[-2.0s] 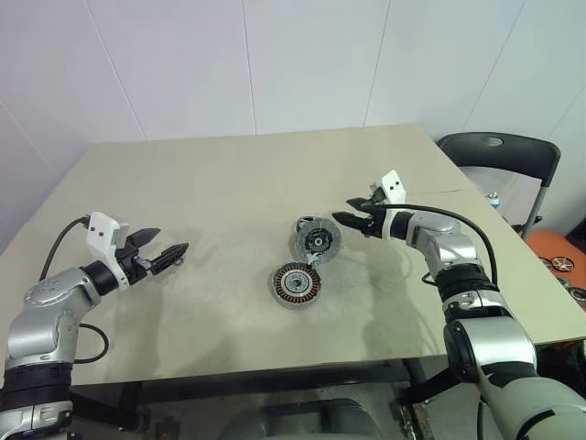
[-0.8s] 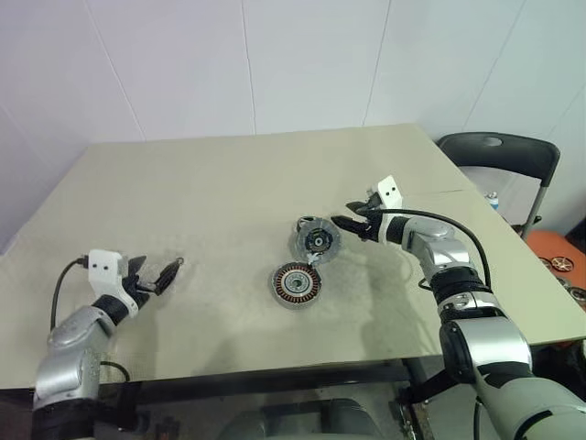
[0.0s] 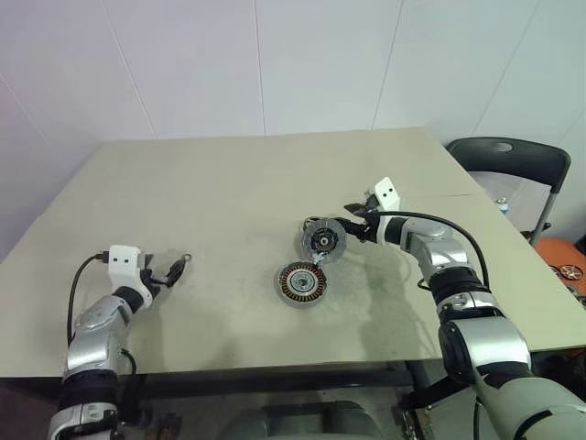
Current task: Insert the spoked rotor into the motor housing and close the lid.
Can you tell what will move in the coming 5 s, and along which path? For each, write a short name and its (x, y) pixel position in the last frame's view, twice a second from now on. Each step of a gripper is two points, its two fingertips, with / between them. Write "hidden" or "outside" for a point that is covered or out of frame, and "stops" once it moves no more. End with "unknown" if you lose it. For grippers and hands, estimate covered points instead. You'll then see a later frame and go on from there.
small metal ring: (187, 258) (185, 258) (190, 258) (199, 255) (199, 256) (196, 258) (197, 258) hidden hidden (236, 222) (255, 231)
left gripper: (154, 254)/(185, 259) (170, 253)/(200, 260) (175, 251)/(205, 258) (186, 248)/(215, 256) (200, 248)/(227, 258) (199, 246)/(224, 254) (202, 249)/(218, 254) (205, 252)/(213, 255) (215, 237)/(223, 241) (238, 217)/(245, 224) (258, 225)/(264, 235)

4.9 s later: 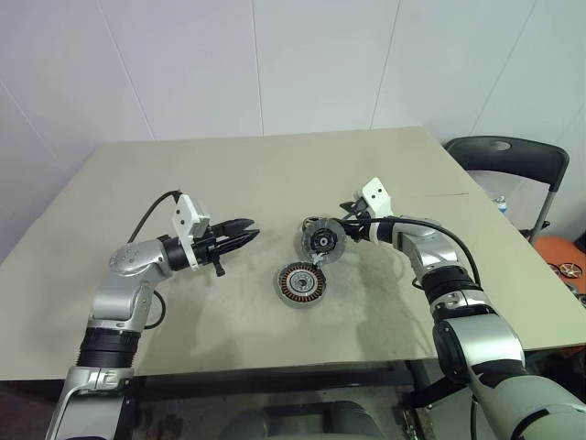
small metal ring: (252, 227) (270, 247) (284, 239) (299, 251) (309, 265) (305, 277) (299, 283) stops
left gripper: (254, 221)/(260, 231) (274, 240)/(278, 252) (287, 232)/(293, 244) (300, 245)/(305, 256) (311, 259)/(315, 270) (310, 266)/(312, 280) (294, 255)/(302, 272) (249, 220)/(262, 232) (230, 225)/(244, 234) (227, 227)/(241, 235) (224, 231)/(238, 238)
right gripper: (329, 219)/(339, 204) (330, 221)/(341, 207) (329, 225)/(340, 210) (329, 225)/(339, 209) (329, 227)/(339, 211) (330, 228)/(341, 213) (329, 230)/(339, 214) (323, 236)/(329, 215) (348, 228)/(362, 212) (353, 192)/(361, 188) (320, 273)/(323, 253)

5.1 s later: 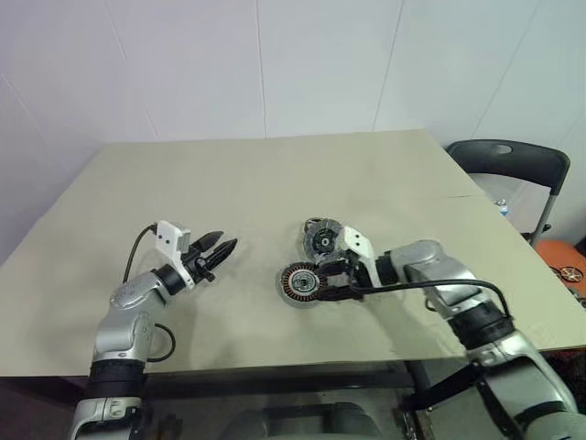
right gripper: (311, 295)/(314, 271) (295, 291)/(299, 274) (279, 286)/(283, 277) (284, 286)/(288, 279) (299, 280)/(302, 276) (299, 279)/(302, 274) (294, 270)/(297, 266) (296, 266)/(300, 261) (298, 200)/(301, 197) (342, 218)/(345, 214) (377, 315)/(375, 301)

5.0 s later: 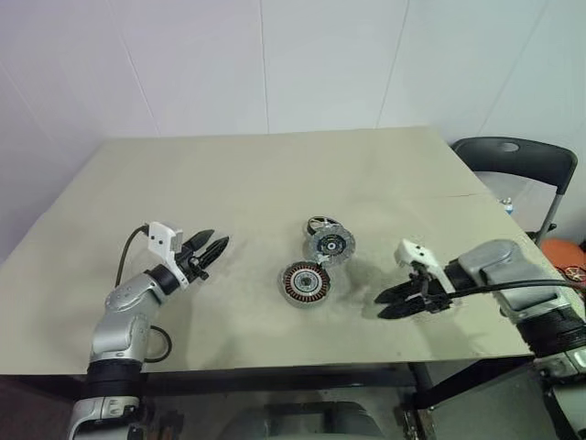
small metal ring: (306, 281) (308, 282) (310, 282) (309, 281) (307, 282) (301, 285) (300, 285) (300, 285) (297, 285) stops
motor housing with copper coils: (305, 283) (307, 284) (309, 284) (308, 284) (306, 285) (300, 287) (300, 287) (300, 287) (297, 287) (293, 286) (292, 286)
round gray motor lid: (331, 245) (334, 246) (336, 246) (336, 246) (331, 246) (321, 246) (320, 246) (320, 246) (322, 249) (327, 254) (331, 257)
right gripper: (377, 315)/(375, 301) (360, 303)/(360, 293) (344, 291)/(346, 286) (331, 284)/(335, 281) (321, 275)/(325, 272) (308, 261)/(313, 258) (308, 245)/(313, 243) (330, 279)/(334, 276) (325, 287)/(329, 283) (316, 279)/(321, 276) (311, 274)/(316, 271)

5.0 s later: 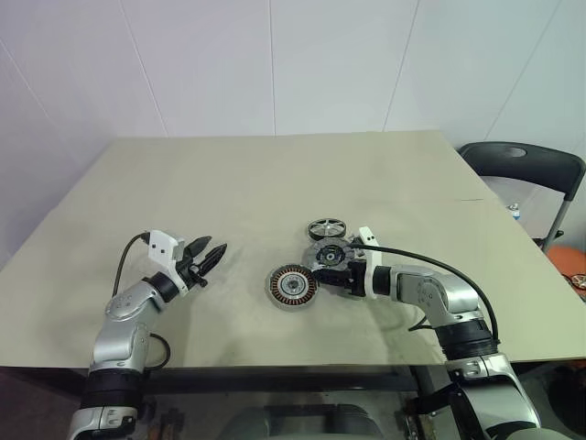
small metal ring: (293, 284) (298, 284) (297, 278) (283, 274) (284, 272) (283, 272) (283, 273) (282, 273) (280, 273) stops
motor housing with copper coils: (292, 286) (297, 286) (296, 282) (282, 276) (283, 275) (282, 275) (282, 275) (281, 276) (279, 276) stops
round gray motor lid: (331, 257) (318, 243) (307, 238) (285, 228) (285, 229) (284, 228) (278, 230) (272, 232) (269, 233) stops
spoked rotor: (327, 230) (328, 230) (328, 230) (320, 229) (321, 229) (321, 229) (321, 229) (320, 229) (317, 229) stops
right gripper: (311, 274)/(316, 271) (311, 265)/(316, 263) (304, 260)/(309, 258) (283, 250)/(287, 247) (282, 251)/(286, 248) (275, 255)/(280, 250) (279, 233)/(283, 222) (283, 211)/(286, 194) (305, 237)/(298, 223) (314, 241)/(305, 228) (315, 241)/(309, 231)

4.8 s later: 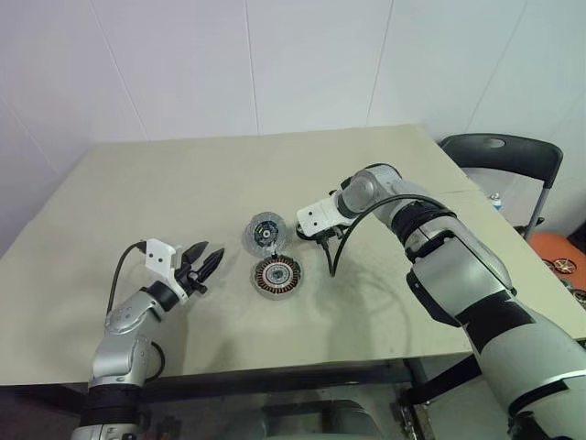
spoked rotor: (314, 229) (313, 230) (317, 231) (323, 232) (328, 233) (316, 242) (294, 256) (267, 268) (276, 266) (278, 269) (278, 273)
right gripper: (314, 241)/(307, 230) (317, 241)/(311, 233) (322, 242)/(317, 236) (329, 244)/(324, 237) (336, 245)/(331, 239) (325, 254)/(320, 247) (305, 267)/(301, 261) (280, 279)/(276, 272) (289, 277)/(284, 271) (298, 283)/(284, 268) (302, 283)/(284, 257)

